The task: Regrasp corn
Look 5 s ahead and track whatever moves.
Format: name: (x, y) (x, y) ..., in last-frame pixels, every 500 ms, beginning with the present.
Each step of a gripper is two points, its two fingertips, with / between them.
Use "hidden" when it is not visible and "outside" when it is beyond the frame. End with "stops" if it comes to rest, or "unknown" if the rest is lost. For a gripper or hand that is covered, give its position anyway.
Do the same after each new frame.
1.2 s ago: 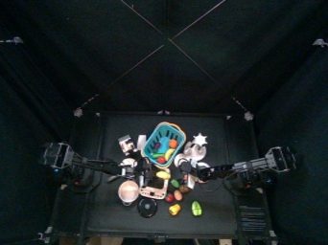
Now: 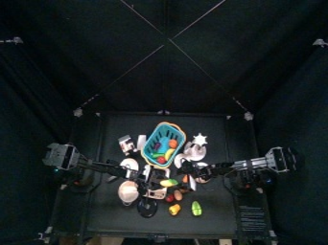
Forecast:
yellow and green toy corn: (169, 183) (169, 182) (169, 182) (169, 181) (170, 178) (171, 177) stops
robot's left gripper: (166, 181)/(163, 190) (167, 181)/(164, 190) (167, 179)/(164, 189) (167, 176)/(165, 188) (163, 171)/(162, 184) (162, 171)/(162, 183) (163, 169)/(163, 180) (166, 169)/(166, 180) stops

